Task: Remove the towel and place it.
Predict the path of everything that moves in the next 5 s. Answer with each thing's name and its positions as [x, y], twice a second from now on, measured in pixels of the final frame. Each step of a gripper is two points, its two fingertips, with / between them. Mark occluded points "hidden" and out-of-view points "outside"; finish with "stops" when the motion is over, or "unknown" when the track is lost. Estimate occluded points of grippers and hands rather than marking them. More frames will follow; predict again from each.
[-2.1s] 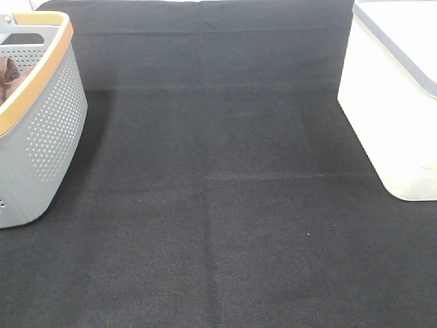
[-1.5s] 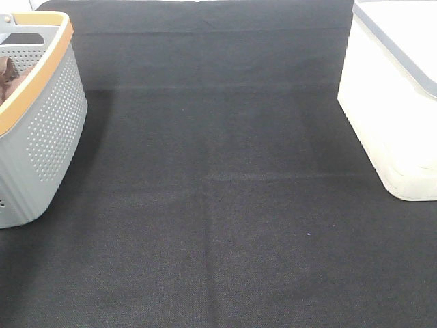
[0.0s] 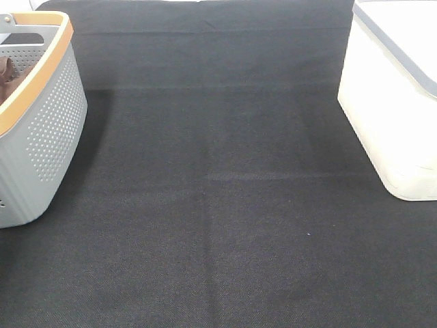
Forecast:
brown towel: [7, 89] [7, 89] [7, 89] [7, 89] [7, 79] [14, 56] [65, 37] [167, 38] [198, 45] [221, 48] [244, 48]
left gripper: outside [0, 74]/[9, 70] [1, 90]/[19, 86] [8, 90]/[15, 89] outside outside outside outside outside outside outside
right gripper: outside outside outside outside outside outside outside outside outside [239, 65]/[217, 17] [225, 70]/[213, 17]

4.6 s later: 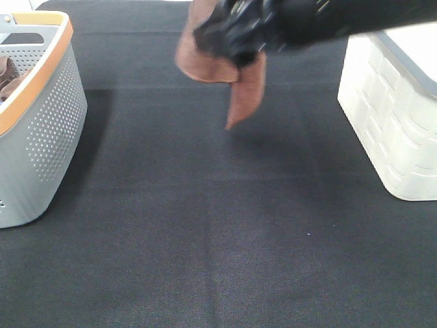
brown towel: [225, 49] [239, 47] [222, 48] [232, 57] [230, 54] [252, 60] [264, 66] [250, 67] [238, 72] [194, 92] [177, 99]
right gripper: [239, 65]/[217, 17] [229, 70]/[217, 18] [258, 86]/[250, 36] [284, 120]/[288, 74] [216, 90]/[207, 46] [198, 102]/[182, 59] [213, 97]/[201, 57] [212, 65]/[198, 30] [173, 79]/[152, 28] [128, 132]/[112, 87] [110, 154]/[84, 115]

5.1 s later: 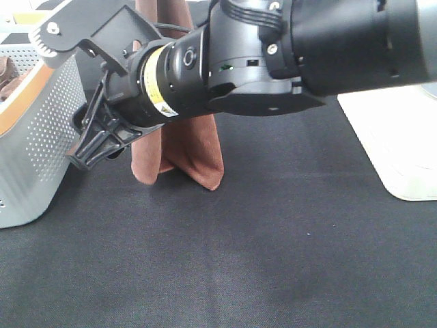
brown towel: [176, 99] [179, 96] [190, 99] [202, 99] [205, 98] [206, 95] [213, 91] [205, 86] [199, 80] [221, 60] [246, 45]
right gripper: [109, 156]/[78, 119] [112, 162]/[83, 129] [138, 144]/[114, 111] [150, 125]/[130, 90] [165, 116]/[149, 81] [182, 110]/[169, 78] [202, 113]/[197, 104] [216, 102]/[218, 95] [238, 83]/[245, 78] [287, 34]/[295, 31] outside

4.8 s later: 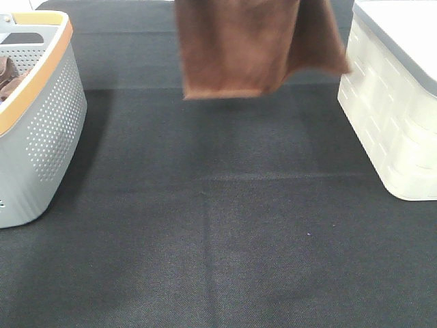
brown towel: [253, 38] [237, 57] [238, 88] [250, 126] [246, 158] [246, 175] [249, 209] [245, 216] [240, 220] stops
left gripper: outside outside [141, 44]/[148, 44] [147, 109]/[155, 109] [133, 171]/[142, 171] [132, 190]/[141, 189] [122, 209]/[135, 210] [94, 158]/[106, 160] [62, 96]/[73, 100] outside outside
right gripper: outside [313, 19]/[320, 18] [308, 83]/[316, 82] [318, 142]/[325, 139] [312, 196]/[330, 189] [309, 229]/[363, 207] [316, 241]/[369, 230] [336, 231]/[393, 224] [358, 219]/[421, 213] outside outside

